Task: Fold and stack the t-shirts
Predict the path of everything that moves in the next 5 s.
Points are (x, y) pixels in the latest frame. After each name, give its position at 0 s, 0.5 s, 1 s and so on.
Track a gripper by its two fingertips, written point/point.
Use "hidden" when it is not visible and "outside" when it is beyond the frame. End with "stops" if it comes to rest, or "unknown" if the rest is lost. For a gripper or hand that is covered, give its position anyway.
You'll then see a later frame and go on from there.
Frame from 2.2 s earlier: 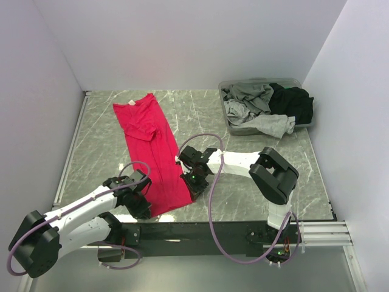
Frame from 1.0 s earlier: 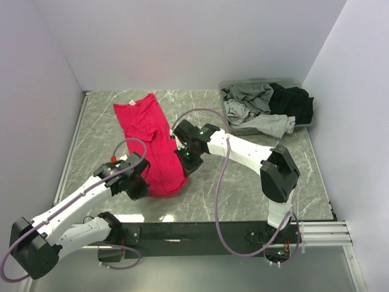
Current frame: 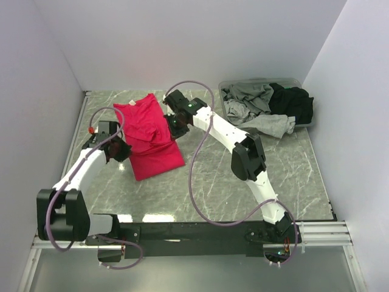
red t-shirt: (148, 137) (147, 134) (147, 133) (146, 133) (146, 133) (148, 134) (155, 137) (162, 140) (172, 155) (174, 159) (174, 160)
robot's left gripper: (131, 153)/(131, 153) (128, 147)/(128, 147) (121, 143)/(126, 134) (117, 155)/(125, 144) (126, 175)/(135, 166) (132, 172)/(138, 165) (137, 168)/(140, 164) (146, 168)/(149, 165) (143, 185)/(151, 180) (147, 171)/(154, 166) (153, 170)/(159, 167)
robot's right gripper: (172, 139)/(172, 139) (166, 129)/(166, 129) (158, 125)/(167, 124) (168, 132)/(180, 130) (175, 150)/(183, 148) (174, 155)/(181, 154) (177, 157)/(177, 157) (187, 169)/(187, 169) (197, 192)/(197, 192) (199, 191)/(206, 189) (187, 182)/(192, 180)

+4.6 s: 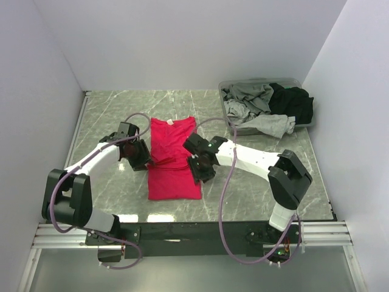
robot's left gripper: (148, 169)/(155, 164) (155, 172)/(161, 169) (158, 183)/(163, 181) (158, 186)/(163, 184) (155, 183)/(161, 181) (144, 171)/(151, 168) (146, 160)/(151, 156) (147, 161)/(151, 158) (149, 160)/(150, 159) (150, 158)/(150, 158) (151, 154)/(151, 154)
robot's right gripper: (196, 184)/(203, 182) (185, 182)/(191, 181) (180, 172)/(186, 171) (183, 158)/(189, 158) (186, 143)/(192, 144) (193, 153)/(199, 153) (191, 156)/(196, 156) (191, 156)/(195, 157) (192, 157)/(192, 157) (193, 154)/(193, 154) (195, 152)/(195, 152)

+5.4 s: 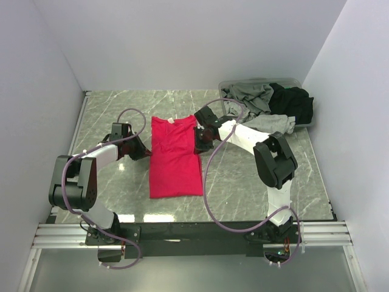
robot's left gripper: (151, 153)/(151, 153) (152, 153)/(152, 153) (152, 153)/(152, 153) (152, 154)/(152, 154) (154, 154)/(154, 154) (153, 152)/(156, 150) (146, 155)/(156, 150) (145, 190)/(155, 184) (147, 193)/(156, 188) (149, 194)/(155, 191) (149, 197)/(154, 194)
robot's right gripper: (195, 152)/(196, 152) (195, 152)/(197, 153) (197, 152)/(197, 152) (198, 151)/(198, 151) (200, 151)/(200, 151) (200, 152)/(200, 152) (206, 162)/(210, 162) (202, 192)/(206, 192) (200, 192)/(203, 192) stops

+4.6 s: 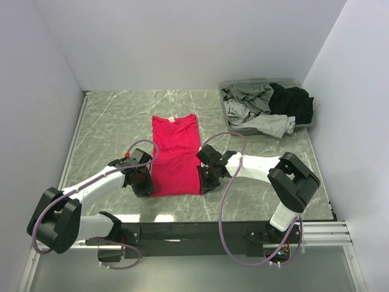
red t-shirt: (176, 156) (176, 156) (177, 156) (178, 156) (179, 156) (180, 153) (181, 149) (181, 146) (180, 143) stops
robot's left gripper: (149, 195)/(154, 192) (151, 197)/(154, 195) (155, 195)/(155, 195) (152, 194)/(152, 194) (151, 193)/(151, 193) (152, 183)/(152, 183) (154, 151)/(154, 151) (155, 131)/(155, 131) (153, 126)/(153, 126) (147, 126)/(156, 119) (150, 136)/(159, 128)
robot's right gripper: (201, 193)/(201, 192) (201, 192)/(201, 192) (203, 192)/(203, 192) (206, 190)/(206, 190) (211, 191)/(211, 191) (212, 182)/(212, 182) (208, 147)/(208, 147) (205, 125)/(205, 125) (202, 120)/(202, 120) (195, 118)/(206, 118) (195, 122)/(204, 122)

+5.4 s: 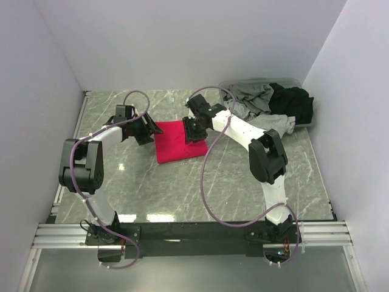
red t-shirt: (180, 141) (180, 141) (181, 141) (178, 140) (165, 136) (142, 127) (124, 120) (112, 115) (108, 114) stops
robot's left gripper: (154, 140)/(163, 132) (155, 142)/(163, 135) (156, 144)/(164, 137) (160, 141)/(160, 141) (147, 135)/(147, 135) (122, 121)/(122, 121) (109, 118)/(109, 118) (90, 116)/(90, 116) (86, 119)/(94, 112) (75, 98)/(90, 86) (111, 127)/(128, 118)
robot's right gripper: (186, 143)/(193, 142) (190, 150)/(196, 150) (191, 150)/(196, 150) (190, 150)/(197, 149) (192, 146)/(201, 145) (192, 140)/(201, 139) (195, 139)/(203, 137) (198, 141)/(207, 139) (198, 140)/(208, 139) (200, 137)/(211, 136) (208, 129)/(220, 129)

